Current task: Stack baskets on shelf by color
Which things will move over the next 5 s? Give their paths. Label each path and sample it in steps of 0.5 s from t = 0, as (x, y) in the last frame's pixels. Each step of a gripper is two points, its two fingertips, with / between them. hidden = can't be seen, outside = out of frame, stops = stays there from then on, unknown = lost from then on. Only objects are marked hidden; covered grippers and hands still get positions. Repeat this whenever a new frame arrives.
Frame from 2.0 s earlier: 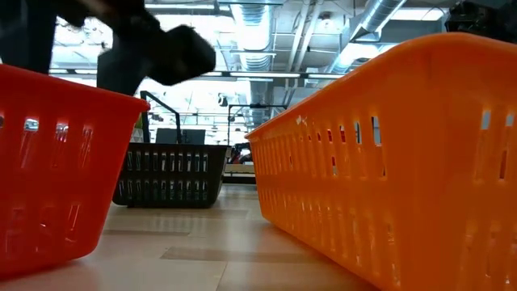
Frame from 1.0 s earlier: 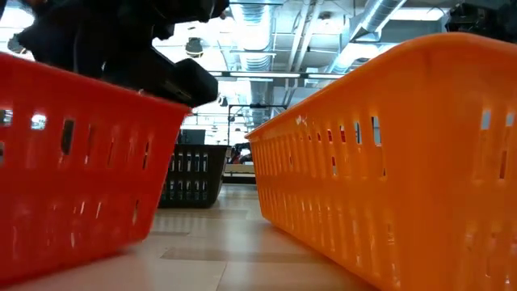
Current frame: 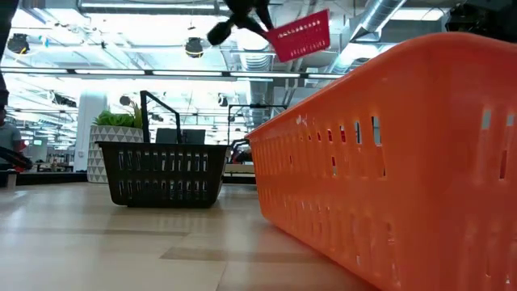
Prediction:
red plastic basket: (299, 36) (326, 86) (323, 113) hidden hidden hidden hidden hidden hidden hidden hidden
robot's left gripper: (280, 45)/(280, 45) (299, 87)/(299, 87) (295, 109)/(295, 109) (297, 117)/(297, 117) (294, 119)/(300, 115) (285, 114)/(293, 109) (271, 136)/(278, 134) (287, 143)/(292, 141) (290, 141)/(295, 139) (195, 117)/(209, 118) (138, 80)/(169, 80)

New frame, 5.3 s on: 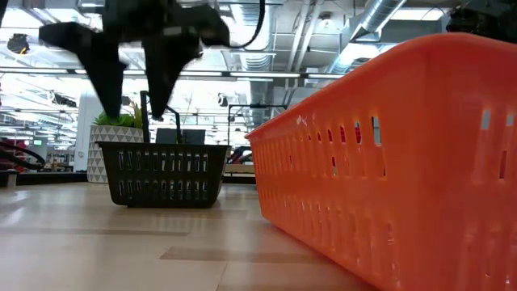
black plastic basket: (164, 174) (182, 149) (201, 124) (219, 106) (233, 118) (248, 129) (254, 134) (259, 138) (263, 143) (265, 147) (266, 150)
robot's left gripper: (119, 123)/(158, 122) (124, 175)/(160, 172) (140, 177)/(141, 176) (198, 118)/(198, 118) (227, 129)/(227, 129) (231, 135)/(231, 135) (232, 134)/(232, 134) (232, 146)/(232, 146) (240, 143)/(241, 143) (244, 152)/(250, 150) (247, 151)/(255, 147)

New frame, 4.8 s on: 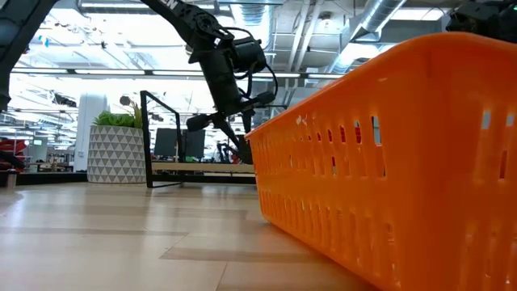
robot's left gripper: (243, 152)/(251, 149) (246, 150)/(257, 145) (237, 124)/(251, 117) (281, 87)/(294, 74) (335, 85)/(348, 67) (363, 89)/(376, 67) (368, 75)/(381, 52) (371, 71)/(386, 47) (350, 92)/(368, 74) (395, 136)/(419, 121) (395, 156)/(421, 146)
robot's right gripper: (444, 99)/(450, 108) (444, 99)/(450, 108) (444, 99)/(450, 108) (444, 99)/(450, 108) (444, 99)/(450, 108) (444, 99)/(450, 108) (445, 99)/(450, 108) (452, 103)/(455, 111) stops

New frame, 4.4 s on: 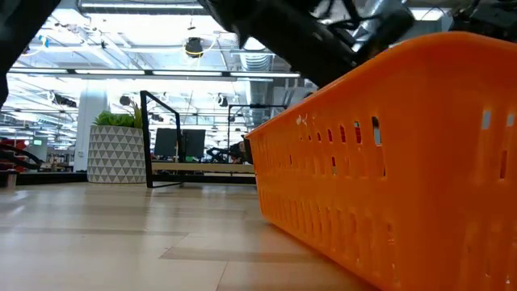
black plastic basket: hidden hidden hidden hidden hidden hidden hidden (317, 34) (280, 44) (279, 91) (274, 109)
robot's left gripper: (385, 123)/(406, 107) (398, 159)/(424, 149) (390, 105)/(409, 97) (365, 149)/(384, 144) (377, 173)/(397, 168) (386, 177)/(387, 177) (394, 142)/(394, 142) (332, 63)/(332, 63) (251, 40)/(251, 40) (256, 97)/(256, 97) (253, 110)/(253, 110)

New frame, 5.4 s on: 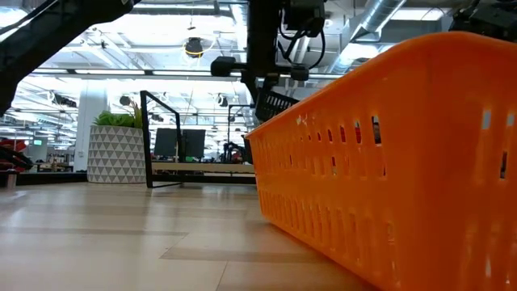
black plastic basket: (277, 110) (274, 123) (271, 135) (268, 145) (268, 145) (268, 145) (268, 145) (268, 145) (268, 145) hidden hidden
robot's left gripper: (260, 110)/(260, 110) (256, 109)/(264, 110) (252, 109)/(269, 111) (279, 115)/(300, 110) (378, 55)/(405, 35) outside outside outside outside outside (476, 62)/(476, 62)

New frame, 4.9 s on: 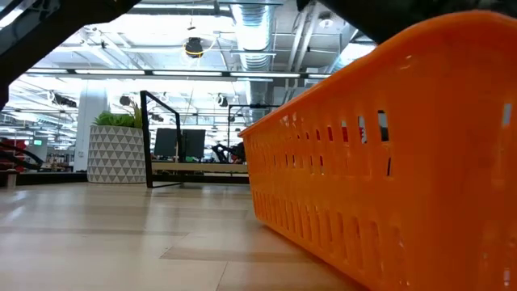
black plastic basket: hidden hidden (319, 74) (295, 91) (271, 107) (267, 118) (269, 117) hidden hidden hidden hidden
robot's left gripper: (507, 81)/(507, 81) (361, 35)/(361, 35) (294, 72)/(294, 72) (270, 93)/(270, 93) (277, 105)/(277, 105) (274, 115)/(274, 115) (275, 115)/(275, 115) (275, 115)/(276, 115) (301, 87)/(304, 83) (364, 32)/(372, 21) (447, 55)/(465, 41)

